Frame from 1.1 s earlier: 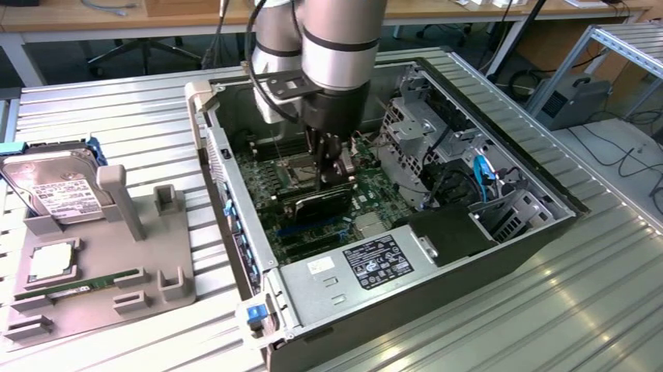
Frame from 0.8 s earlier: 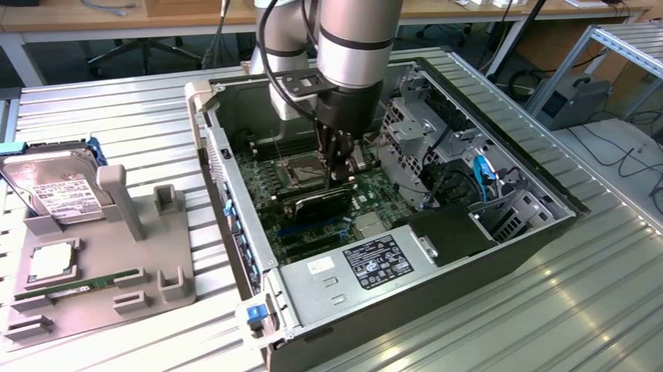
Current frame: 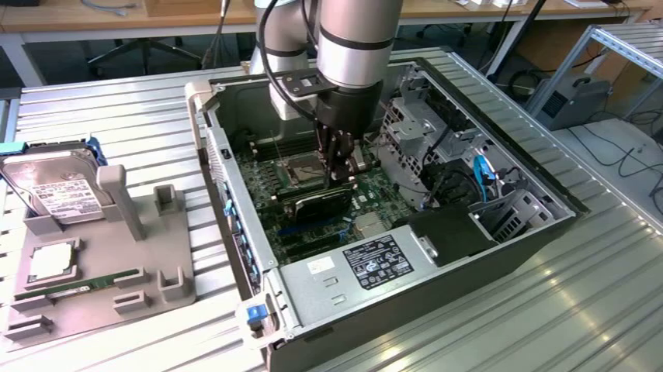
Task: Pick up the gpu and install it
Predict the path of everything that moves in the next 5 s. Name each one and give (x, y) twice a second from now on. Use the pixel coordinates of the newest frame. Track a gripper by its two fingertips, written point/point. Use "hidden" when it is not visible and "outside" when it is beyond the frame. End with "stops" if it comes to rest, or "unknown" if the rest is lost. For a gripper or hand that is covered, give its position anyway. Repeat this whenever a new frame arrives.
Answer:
gripper: (332, 183)/(332, 184) (319, 187)/(319, 188) (305, 192)/(305, 192) (302, 193)/(302, 194) (301, 194)/(302, 194) (298, 196)/(298, 196) (297, 198)/(297, 198) (294, 201)/(294, 201) stops

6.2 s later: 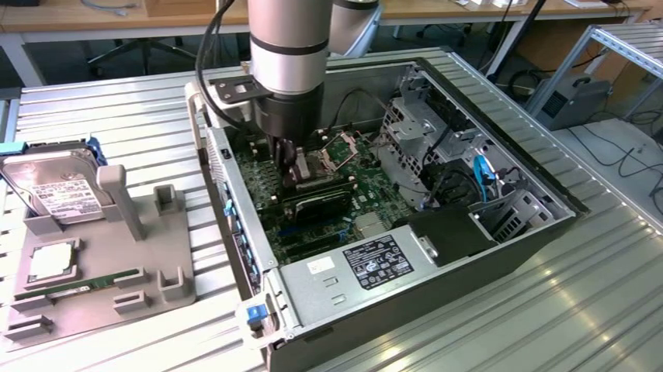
gripper: (286, 190)/(286, 191) (281, 191)/(282, 192) (278, 195)/(278, 196) (278, 198)/(278, 199) (279, 201)/(279, 202) (280, 203)/(280, 203) (280, 204)/(280, 204) (280, 205)/(281, 205) (281, 205)/(281, 206) (281, 205)/(281, 206) (281, 199)/(281, 199)

